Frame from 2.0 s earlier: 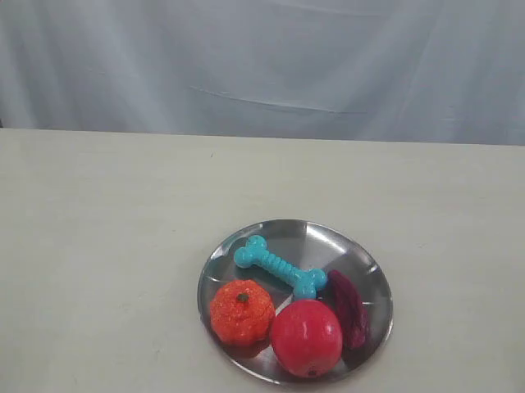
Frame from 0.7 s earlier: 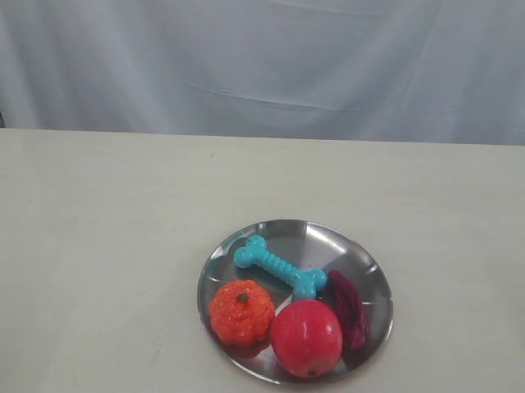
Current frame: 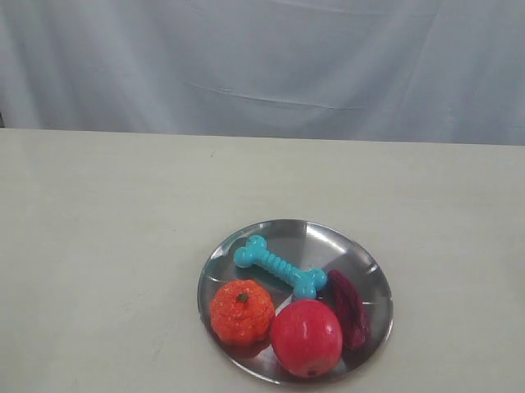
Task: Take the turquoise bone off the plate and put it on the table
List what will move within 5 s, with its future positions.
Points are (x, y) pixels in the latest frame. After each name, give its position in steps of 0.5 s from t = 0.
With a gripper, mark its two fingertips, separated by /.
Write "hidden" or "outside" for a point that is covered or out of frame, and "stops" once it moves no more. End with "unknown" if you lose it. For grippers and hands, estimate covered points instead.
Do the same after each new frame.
turquoise toy bone: (280, 267) (280, 267) (280, 267) (280, 267) (280, 267) (280, 267) (282, 242) (314, 146) (451, 149) (472, 222) (445, 278)
robot's right gripper: outside outside (436, 24)/(436, 24) (353, 161)/(360, 158) (272, 235)/(294, 215) (263, 271)/(283, 249) (269, 267)/(279, 255) (295, 99)/(316, 92) (511, 69)/outside (459, 211)/(481, 211) (429, 270)/(449, 271)

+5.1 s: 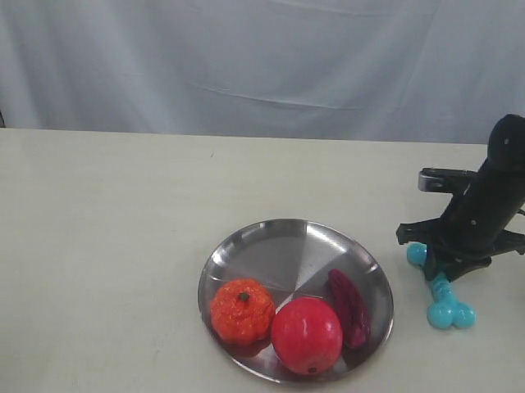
robot's right gripper: (429, 272)/(448, 274) (424, 246)/(460, 248) (523, 64)/(523, 64) outside outside outside outside outside outside outside outside

